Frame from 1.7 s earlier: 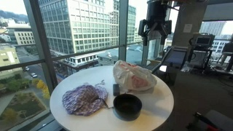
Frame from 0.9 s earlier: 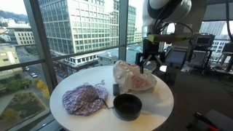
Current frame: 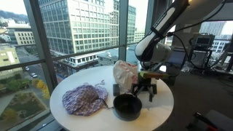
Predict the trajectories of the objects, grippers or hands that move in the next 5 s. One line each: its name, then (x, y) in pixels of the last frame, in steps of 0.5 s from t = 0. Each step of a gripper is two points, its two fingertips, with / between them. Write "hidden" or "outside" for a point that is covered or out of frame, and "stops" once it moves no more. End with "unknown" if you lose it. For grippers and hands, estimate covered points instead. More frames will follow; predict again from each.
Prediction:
black bowl: (127, 107) (127, 107) (127, 109) (126, 110) (126, 101) (132, 94) (138, 87) (143, 83) stops
gripper: (150, 101)/(137, 102) (148, 109)/(134, 110) (144, 113)/(137, 115) (141, 111)/(139, 112) (140, 105)/(139, 105) (148, 95)/(146, 95) (153, 87)/(151, 86) (157, 83)/(156, 83) (156, 85)/(154, 85) (154, 88)/(152, 88) (150, 84)/(149, 83)

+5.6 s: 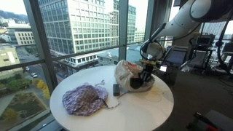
gripper: (143, 86)/(142, 86) (142, 86)/(141, 85) (143, 87)/(136, 85) (150, 75)/(138, 76) (147, 77)/(134, 81) (135, 89)/(121, 93) (135, 93)/(121, 97) (126, 98)/(113, 100) (121, 93)/(109, 93) (123, 92)/(112, 92) (119, 91)/(112, 92)

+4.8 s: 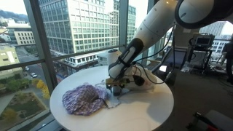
small dark gray box: (116, 90) (115, 90) (115, 85) (130, 69) (134, 73) (138, 77) hidden hidden hidden hidden hidden
gripper: (121, 91)/(112, 92) (119, 92)/(112, 92) (117, 90)/(110, 90) (136, 72)/(127, 73) (149, 75)/(141, 75) (143, 83)/(136, 82) (138, 79)/(132, 78) (141, 78)/(131, 78) (138, 75)/(127, 75) (136, 67)/(124, 71) (124, 77)/(110, 80)

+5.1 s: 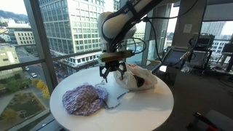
purple patterned cloth: (84, 99) (84, 99) (84, 99) (84, 99) (84, 100) (86, 102) (97, 102) (110, 102) (115, 100) stops
dark-framed glasses: (102, 102) (102, 102) (102, 102) (102, 102) (102, 102) (104, 102) (115, 101) (132, 99) (138, 100) stops
gripper: (122, 79)/(108, 82) (109, 90)/(95, 92) (103, 94)/(91, 93) (107, 98)/(96, 95) (104, 102)/(94, 99) (100, 102)/(96, 101) (114, 101)/(110, 102) (135, 97)/(131, 98) (138, 95)/(128, 97) (139, 96)/(127, 98) (138, 99)/(126, 101)

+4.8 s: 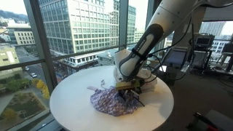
dark-framed glasses: (138, 100) (137, 100) (136, 98) (135, 95) (135, 91) (133, 99) (134, 109) (134, 109) (133, 109) (130, 108) (123, 109)
gripper: (138, 99)/(126, 100) (136, 99)/(128, 101) (134, 100)/(130, 101) (134, 93)/(130, 94) (134, 88)/(130, 89) (131, 94)/(126, 96) (131, 89)/(119, 92) (122, 96)/(109, 97) (121, 104)/(108, 106) (115, 105)/(110, 106) (112, 94)/(109, 94)

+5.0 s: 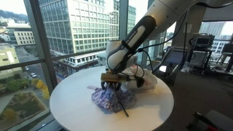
purple patterned cloth: (114, 99) (113, 94) (111, 90) (107, 83) (106, 75) (108, 65) (115, 49) (125, 29) (138, 19) (147, 24) (149, 43)
dark-framed glasses: (123, 109) (123, 107) (123, 105) (120, 104) (120, 103) (119, 102) (118, 103) (116, 103) (117, 103) stops
gripper: (112, 94)/(109, 94) (111, 86)/(109, 86) (108, 82)/(106, 81) (106, 76)/(104, 76) (105, 69)/(102, 68) (107, 55)/(105, 54) (114, 38)/(112, 37) (124, 16)/(122, 14) (138, 4)/(136, 2) (149, 6)/(147, 4) (148, 31)/(146, 29)

